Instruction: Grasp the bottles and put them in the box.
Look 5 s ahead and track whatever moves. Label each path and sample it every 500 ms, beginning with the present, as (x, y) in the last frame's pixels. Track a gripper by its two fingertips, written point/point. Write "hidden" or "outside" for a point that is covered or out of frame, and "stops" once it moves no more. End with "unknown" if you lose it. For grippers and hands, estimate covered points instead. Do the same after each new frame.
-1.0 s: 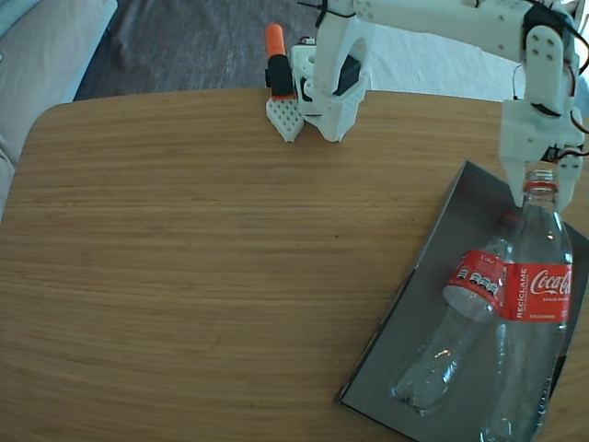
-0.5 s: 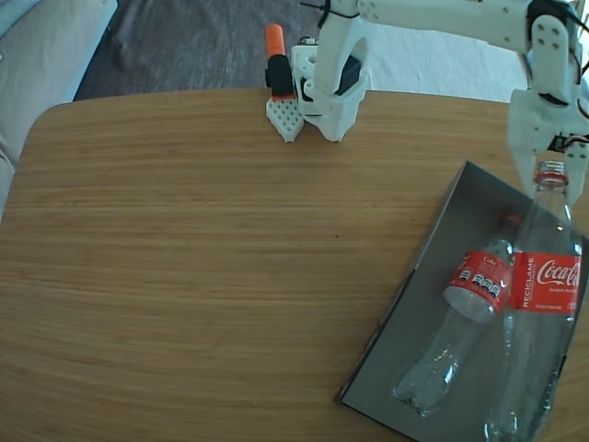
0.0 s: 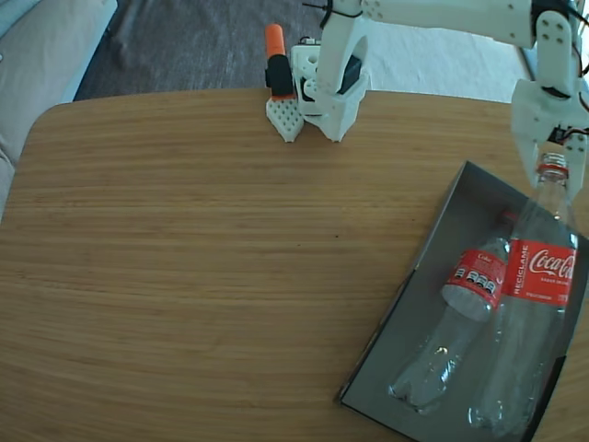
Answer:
clear Coca-Cola bottle: (527, 305) (524, 305) (524, 311) (525, 323) (527, 334) (515, 336) (504, 335) stops
clear Coca-Cola bottle: (457, 317) (459, 318) (456, 315) (449, 308) (443, 302) (444, 304) (447, 308) stops
gripper: (542, 188)/(565, 196) (542, 188)/(565, 195) (538, 199)/(560, 207) (544, 208)/(565, 216) (537, 212)/(567, 224) (529, 228)/(576, 249) (431, 270)/(470, 318) (360, 233)/(369, 251) (318, 206)/(318, 206) (310, 205)/(310, 205) (291, 207)/(291, 208)

